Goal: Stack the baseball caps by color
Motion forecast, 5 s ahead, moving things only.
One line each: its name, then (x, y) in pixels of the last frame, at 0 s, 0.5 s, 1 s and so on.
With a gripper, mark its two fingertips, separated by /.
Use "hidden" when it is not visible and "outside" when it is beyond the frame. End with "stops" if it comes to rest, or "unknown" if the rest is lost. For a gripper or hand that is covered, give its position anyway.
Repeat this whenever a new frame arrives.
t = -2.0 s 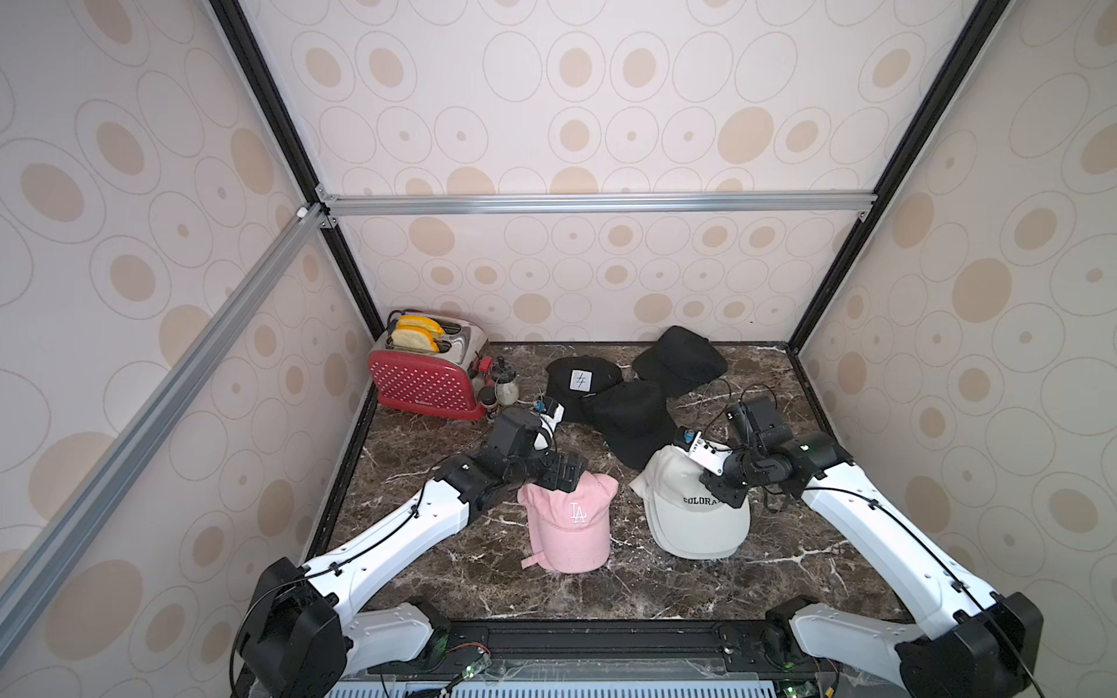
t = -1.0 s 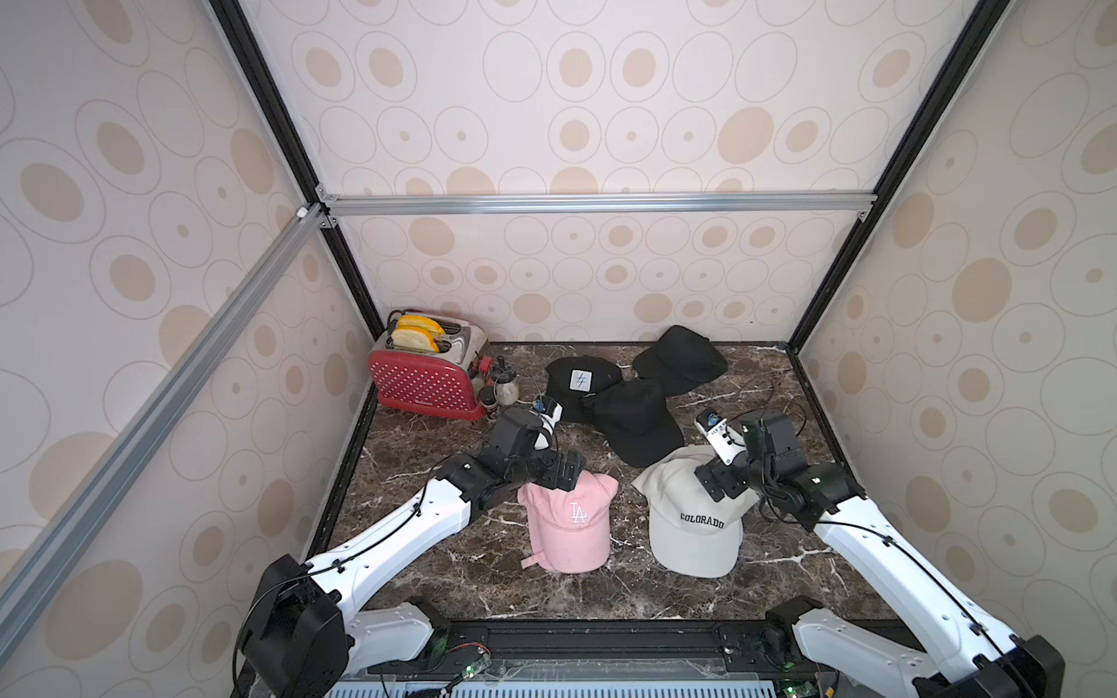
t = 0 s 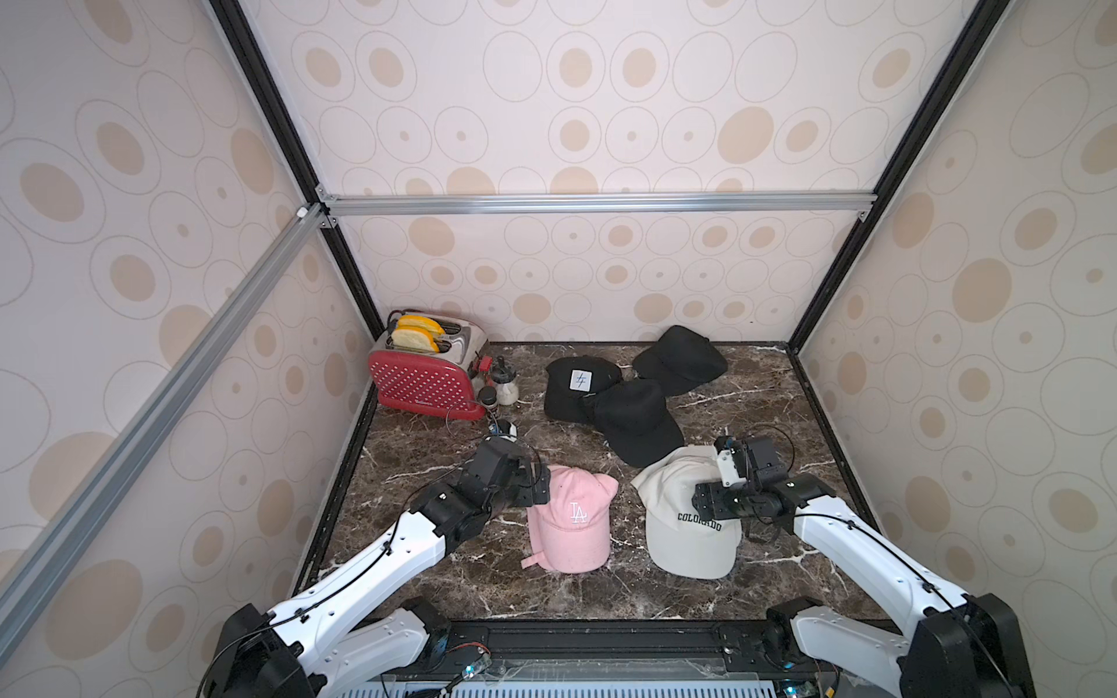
cream COLORADO cap: (691, 515) (675, 515) (653, 525) (614, 521) (584, 518) stops
cream cap: (686, 503) (672, 501) (653, 511) (616, 505) (587, 500) stops
pink LA cap: (569, 518) (569, 518) (564, 517) (526, 513) (496, 510) stops
left gripper: (550, 476)/(546, 504) (557, 487)/(552, 513) (527, 489)/(524, 515) (516, 475)/(517, 500) (515, 462)/(517, 486) (556, 440)/(554, 466) (580, 420)/(579, 447) (586, 413)/(584, 440) (586, 412)/(585, 440) (592, 407)/(590, 434) (600, 398)/(599, 424)
right gripper: (695, 490)/(700, 518) (682, 490)/(688, 518) (653, 506)/(660, 534) (614, 501)/(624, 530) (597, 487)/(609, 517) (640, 451)/(650, 477) (638, 413)/(650, 434) (628, 381)/(641, 400) (629, 374)/(641, 392) (642, 382)/(653, 401) (661, 392)/(670, 414)

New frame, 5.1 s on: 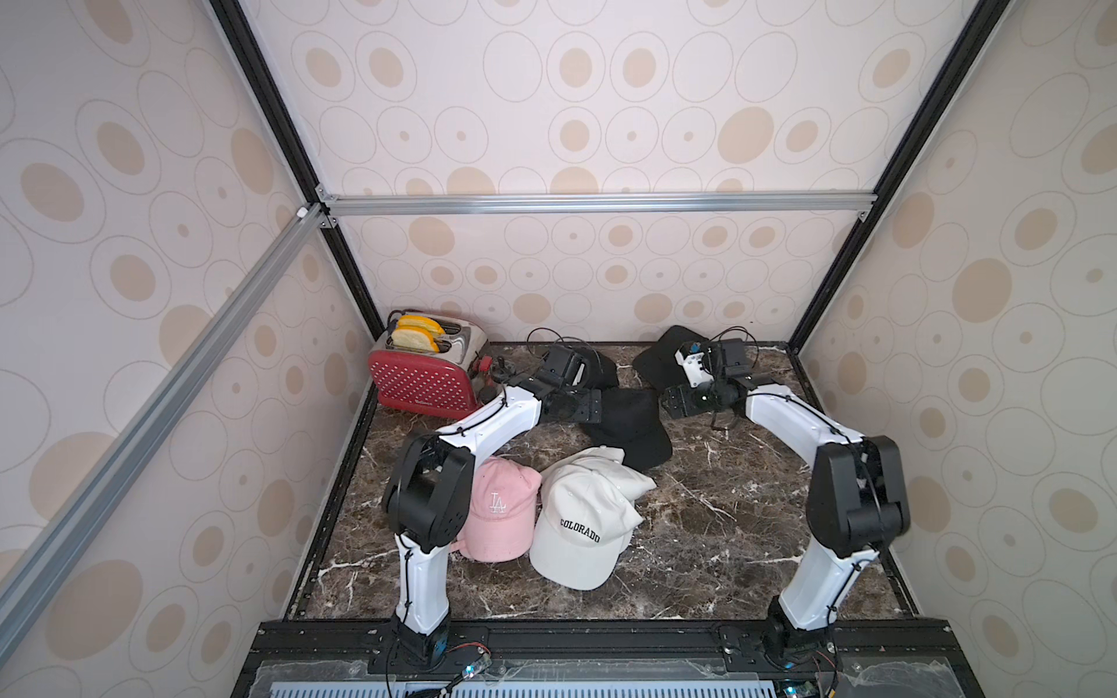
plain black cap: (627, 428) (640, 431) (681, 467) (714, 496) (712, 501) (711, 505) (711, 511) (712, 520) stops
left gripper: (602, 396)/(600, 422) (606, 391)/(600, 412) (642, 414)/(635, 436) (670, 432)/(661, 455) (659, 427)/(651, 450) (649, 422)/(640, 446) (638, 416)/(630, 441) (629, 409)/(623, 434) (625, 406)/(620, 431) stops
right gripper: (665, 394)/(674, 417) (693, 431)/(696, 457) (721, 442)/(720, 468) (739, 451)/(735, 477) (719, 455)/(717, 480) (698, 458)/(700, 483) (689, 465)/(693, 489) (698, 474)/(702, 500) (703, 465)/(705, 492) (705, 444)/(706, 471) (710, 418)/(710, 444)

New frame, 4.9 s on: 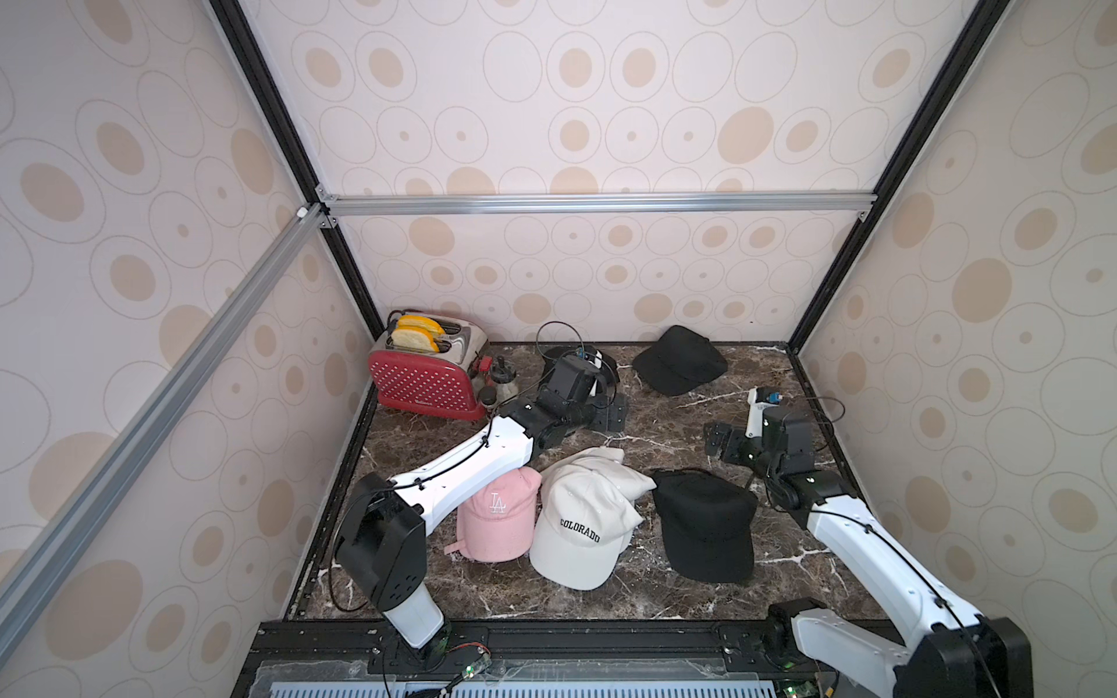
plain black cap: (679, 361) (679, 361) (679, 361) (677, 361) (669, 360) (676, 367) (690, 392) (694, 405) (693, 405) (688, 405) (705, 392)
left gripper: (627, 405)/(621, 431) (596, 407)/(593, 434) (572, 410)/(570, 438) (571, 418)/(569, 445) (578, 421)/(577, 447) (583, 421)/(581, 447) (586, 422)/(584, 448) (590, 418)/(587, 444) (595, 410)/(592, 436) (598, 407)/(594, 433) (609, 394)/(603, 420)
right gripper: (707, 428)/(707, 454) (722, 382)/(721, 405) (731, 346)/(729, 366) (713, 348)/(715, 365) (710, 352)/(716, 369) (720, 358)/(725, 374) (734, 385)/(736, 401) (732, 393)/(735, 411) (719, 380)/(724, 398) (717, 378)/(721, 389) (731, 367)/(732, 374)

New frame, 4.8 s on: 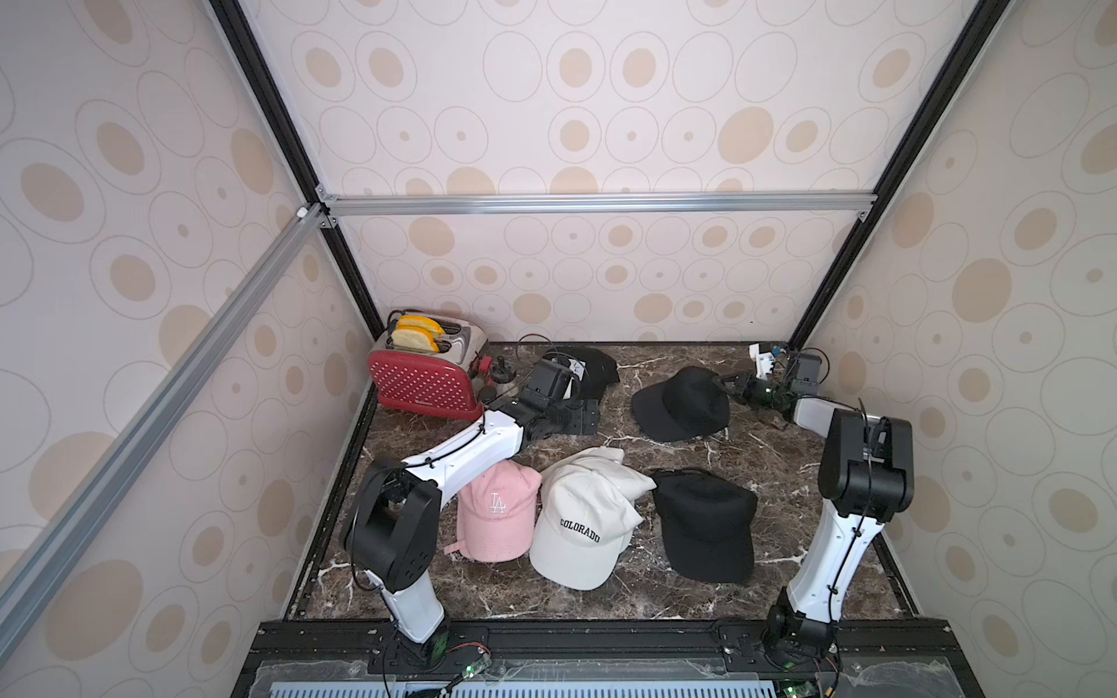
plain black cap: (682, 405) (731, 377) (735, 386) (720, 449) (706, 511) (712, 514) (719, 518) (723, 526) (725, 549) (729, 541) (726, 528)
left gripper: (599, 407)/(595, 433) (621, 380)/(613, 405) (616, 404)/(603, 424) (622, 455)/(607, 469) (635, 502)/(620, 511) (649, 513)/(636, 520) (664, 523)/(652, 530) (667, 527)/(655, 535) (672, 528)/(659, 536) (682, 535)/(671, 541) (686, 527)/(676, 531)
right gripper: (721, 380)/(723, 387) (743, 352)/(743, 359) (734, 363)/(736, 370) (723, 427)/(724, 434) (718, 491)/(719, 498) (729, 499)/(730, 506) (741, 507)/(741, 514) (753, 526)/(753, 533) (748, 533)/(749, 540) (742, 516)/(742, 523) (737, 508)/(737, 515)

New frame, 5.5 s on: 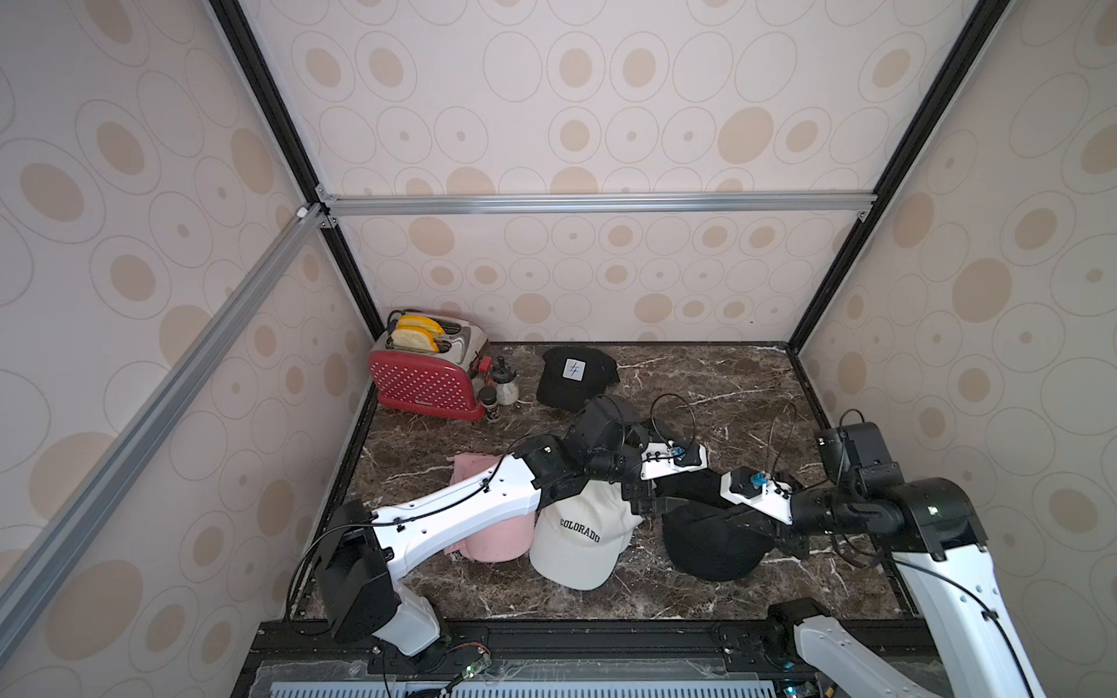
plain black cap: (705, 523) (705, 523) (705, 522) (705, 508) (705, 500) (705, 499) (705, 499) (705, 500) (704, 506) stops
plain black cap: (717, 529) (714, 530) (713, 524) (715, 499) (713, 492) (712, 494) (712, 494) (712, 494) (710, 501) stops
left gripper: (682, 503)/(674, 508) (685, 500)/(676, 507) (685, 499)/(676, 506) (683, 501)/(674, 508) (681, 488)/(669, 498) (661, 449)/(650, 464) (643, 428)/(633, 449) (628, 417)/(620, 443) (628, 417)/(620, 442) (614, 393)/(608, 417) (597, 374)/(589, 395)
right gripper: (728, 513)/(730, 520) (722, 503)/(724, 510) (721, 489)/(722, 496) (722, 459)/(725, 467) (723, 424)/(739, 443) (720, 399)/(731, 421) (701, 403)/(709, 425) (677, 417)/(687, 437) (671, 423)/(679, 444) (680, 419)/(686, 443) (690, 411)/(696, 437)

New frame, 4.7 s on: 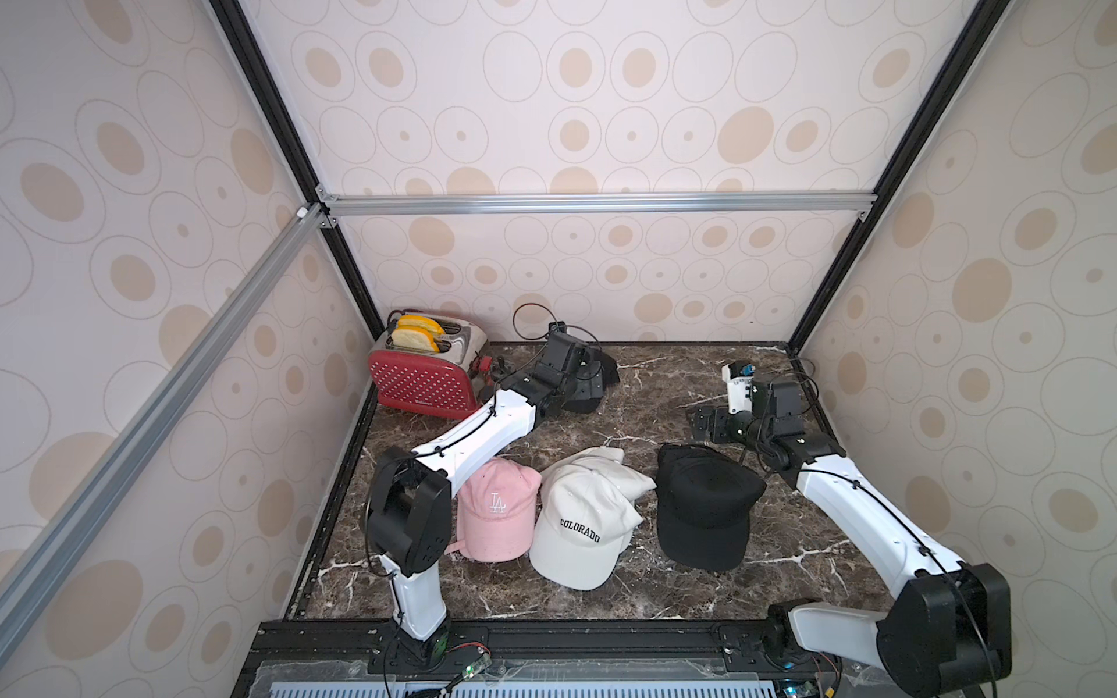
black cap with white patch: (574, 379) (574, 379) (576, 377) (579, 376) (587, 372) (589, 372) (590, 372) (590, 371) (593, 369) (592, 365) (595, 342)
left gripper: (602, 372)/(599, 396) (592, 375)/(581, 394) (586, 383)/(577, 402) (584, 386)/(576, 405) (582, 387)/(574, 404) (580, 383)/(570, 402) (581, 384)/(570, 403) (579, 382)/(569, 400) (579, 382)/(572, 395) (577, 377)/(572, 386) (574, 356)/(571, 365)
right gripper: (689, 414)/(695, 440) (691, 408)/(696, 435) (685, 410)/(690, 438) (682, 410)/(688, 438) (680, 412)/(688, 438) (679, 412)/(688, 438) (679, 412)/(688, 438) (678, 414)/(687, 440) (676, 414)/(686, 440) (673, 407)/(687, 434) (667, 393)/(688, 419)

